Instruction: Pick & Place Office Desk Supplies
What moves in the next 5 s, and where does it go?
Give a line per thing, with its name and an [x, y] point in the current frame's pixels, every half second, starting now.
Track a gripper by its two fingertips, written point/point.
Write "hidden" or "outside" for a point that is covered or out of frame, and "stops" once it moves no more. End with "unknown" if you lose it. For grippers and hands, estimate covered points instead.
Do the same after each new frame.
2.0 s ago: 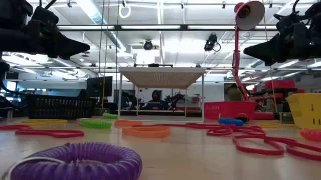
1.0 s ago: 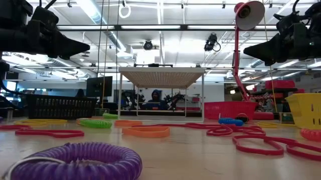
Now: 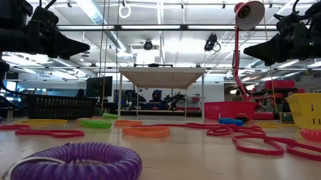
robot's right gripper: [244, 52]/[243, 53] [244, 52]/[243, 53] [245, 35]/[244, 37] outside [251, 11]/[251, 12] [233, 51]/[233, 51] [242, 90]/[242, 90] [244, 93]/[245, 93] [245, 102]/[244, 100] [240, 107]/[238, 105] [245, 105]/[244, 104]

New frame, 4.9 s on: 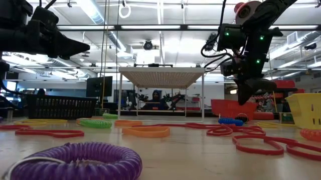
red plastic basket: [234, 110] [239, 109] [238, 111] [238, 111] [238, 111] [238, 111] [231, 101] [216, 75] [202, 48] [180, 58] [168, 70]
robot's right gripper: [241, 105]/[241, 105] [251, 101]/[250, 100] [251, 101]/[248, 97] [248, 88]/[253, 86] [243, 94]/[251, 94] [241, 106]/[249, 106] [242, 107]/[244, 107] [234, 80]/[235, 80] [205, 42]/[206, 42] [180, 51]/[181, 52] [167, 66]/[167, 66]

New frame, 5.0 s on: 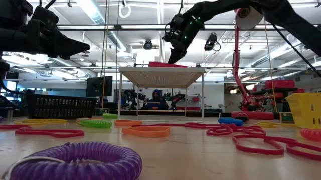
red plastic basket: [168, 70] [163, 71] [160, 72] hidden hidden hidden hidden hidden hidden hidden hidden
robot's left gripper: [90, 49]/[89, 49] [90, 49]/[89, 49] [90, 49]/[89, 49] [90, 49]/[89, 49] [90, 49]/[89, 48] [90, 49]/[89, 49] [90, 49]/[89, 49] [90, 49]/[89, 49] [90, 49]/[89, 49] [90, 46]/[90, 45] [90, 39]/[89, 38]
robot's right gripper: [167, 66]/[167, 66] [161, 67]/[161, 67] [158, 70]/[158, 69] [158, 69]/[158, 69] [155, 72]/[155, 71] [155, 72]/[156, 72] [153, 60]/[155, 58] [152, 49]/[152, 49] [165, 48]/[165, 48] [203, 51]/[203, 51] [255, 69]/[255, 69]

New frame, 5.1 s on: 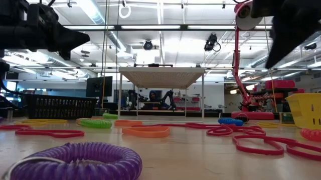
yellow plastic basket: [309, 111] [309, 111] [309, 105] [304, 87] [234, 25] [164, 48] [159, 56] [159, 62] [158, 63] stops
robot's left gripper: [90, 40]/[89, 39] [89, 47]/[89, 47] [90, 50]/[89, 49] stops
robot's right gripper: [269, 70]/[269, 70] outside outside outside [227, 12]/[226, 12] [162, 43]/[162, 43] [157, 52]/[157, 52] [156, 60]/[156, 60] [154, 60]/[155, 60] [154, 60]/[155, 59] [153, 58]/[154, 57]

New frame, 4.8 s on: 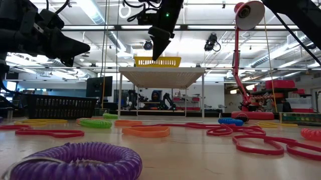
black plastic basket: [61, 107] [61, 107] [61, 107] [61, 107] [61, 107] [61, 107] [61, 107] [61, 107] [61, 107] [66, 75] [97, 33]
robot's left gripper: [90, 50]/[89, 49] [90, 49]/[89, 48] [88, 49]/[87, 49] [93, 38]/[93, 38] [93, 49]/[92, 47] [78, 73]/[78, 71] [68, 93]/[69, 96] [69, 95]/[69, 97] [61, 102]/[61, 104] [56, 73]/[55, 73] [87, 9]/[86, 8]
robot's right gripper: [154, 60]/[155, 59] [152, 51]/[154, 50] [175, 29]/[175, 29] [196, 37]/[196, 37] [209, 46]/[209, 46] [212, 55]/[212, 55] stops

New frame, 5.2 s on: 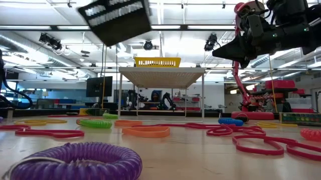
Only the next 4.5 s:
black plastic basket: [117, 20] [136, 37] [149, 49] [153, 51] [155, 52] [156, 54] [155, 56] stops
robot's left gripper: [110, 9]/[110, 8] [139, 34]/[139, 34] [144, 43]/[144, 43] [148, 45]/[148, 45] [151, 47]/[151, 47] [151, 50]/[151, 50] [151, 50]/[151, 50] [151, 50]/[151, 50] [154, 49]/[154, 49] [137, 18]/[135, 15]

